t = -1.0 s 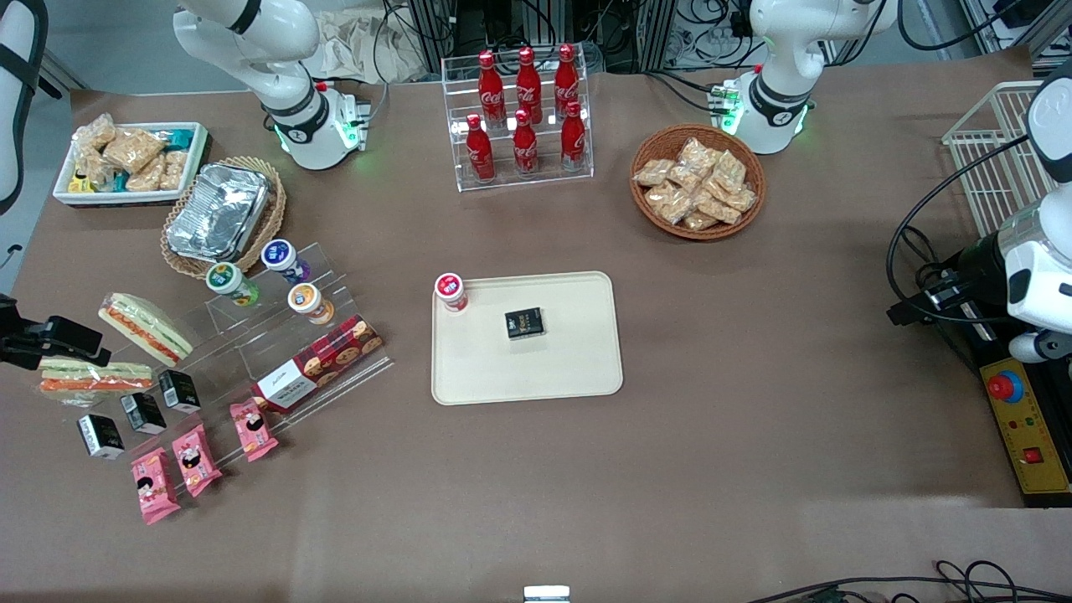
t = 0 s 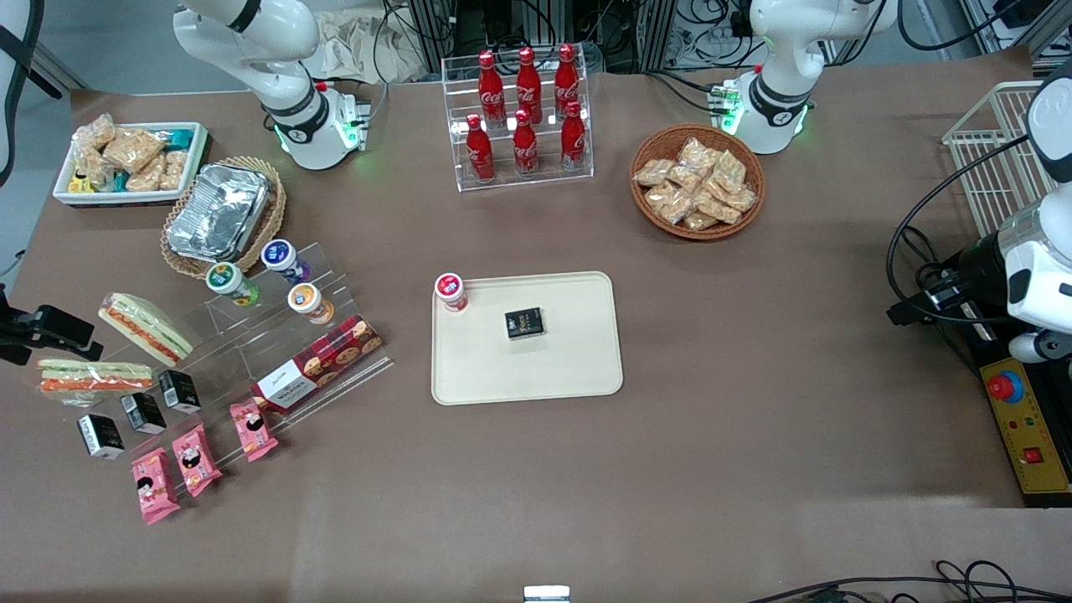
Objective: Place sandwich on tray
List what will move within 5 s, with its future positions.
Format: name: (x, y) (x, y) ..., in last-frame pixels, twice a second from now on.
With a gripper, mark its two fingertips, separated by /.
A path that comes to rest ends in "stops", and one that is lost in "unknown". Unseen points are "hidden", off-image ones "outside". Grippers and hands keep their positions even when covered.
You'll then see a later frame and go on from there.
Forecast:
gripper: (33, 358)/(99, 355) (14, 355)/(78, 354) (19, 350)/(74, 363) (6, 344)/(36, 381) (28, 348)/(39, 397) (35, 352)/(34, 402) (49, 354)/(47, 404) (60, 357)/(55, 406) (68, 366)/(64, 401) (61, 377)/(58, 396) (20, 388)/(15, 409)

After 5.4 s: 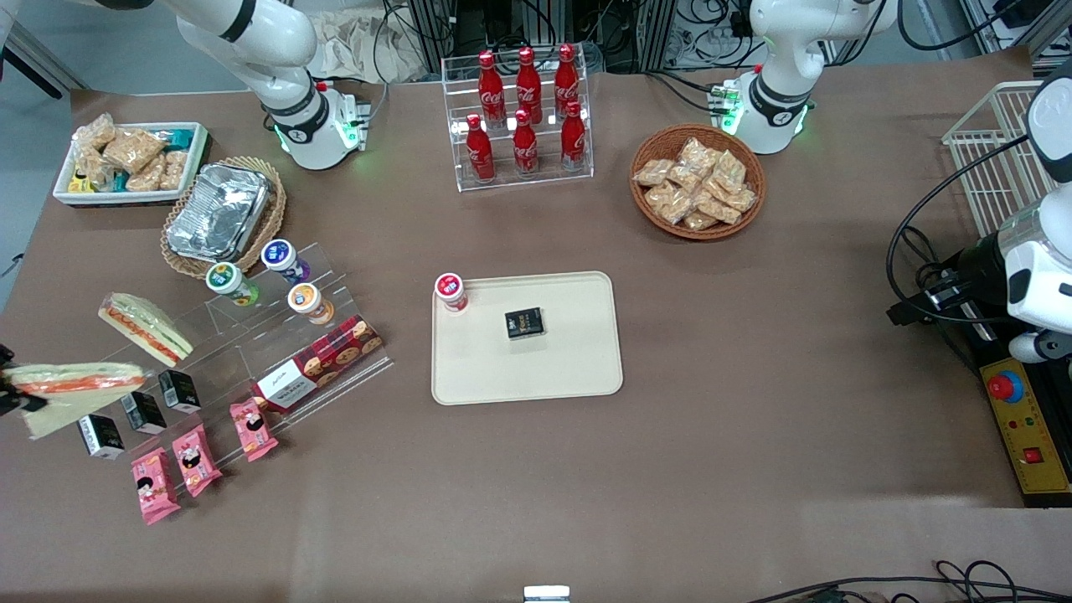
wrapped triangular sandwich: (74, 392) (134, 377) (196, 362) (298, 357) (397, 364) (491, 360) (517, 363) stops
gripper: (39, 388)/(42, 407) (105, 373)/(117, 386) (161, 367)/(177, 377) (269, 358)/(290, 360) (384, 357)/(406, 347) (472, 354)/(488, 340) (516, 366)/(524, 350) (529, 368)/(534, 353) (529, 371)/(535, 346) (516, 385)/(537, 343) (395, 399)/(439, 359)

